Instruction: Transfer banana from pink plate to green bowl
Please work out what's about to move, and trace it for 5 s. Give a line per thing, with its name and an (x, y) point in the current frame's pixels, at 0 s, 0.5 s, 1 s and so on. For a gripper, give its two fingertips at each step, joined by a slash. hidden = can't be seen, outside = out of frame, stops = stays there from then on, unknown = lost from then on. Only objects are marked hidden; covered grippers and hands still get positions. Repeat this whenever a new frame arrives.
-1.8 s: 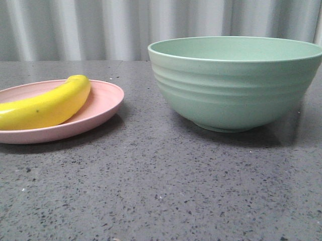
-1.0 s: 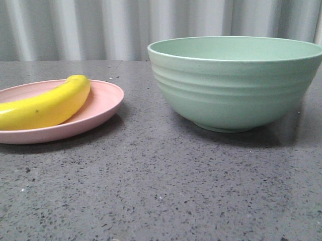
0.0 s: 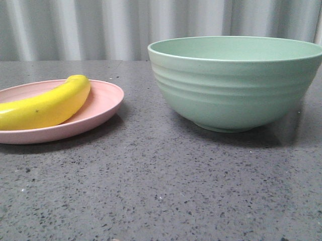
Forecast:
yellow banana: (41, 106) (41, 106) (41, 106) (41, 106) (41, 106) (41, 106) (41, 106) (38, 106) (40, 100) (78, 65) (116, 30)
black robot gripper: outside outside outside outside outside outside (32, 77)/(12, 66) (57, 117)/(32, 103) (68, 113)/(48, 98) (115, 75)/(94, 62) (163, 37)/(141, 25)

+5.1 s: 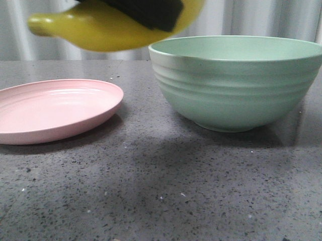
yellow banana: (123, 23) (135, 30) (146, 37) (178, 42) (223, 44) (237, 57) (232, 65) stops
black robot gripper: (172, 29)/(150, 18) (186, 22)/(163, 12) (201, 14)/(176, 6) outside outside outside outside outside outside outside outside

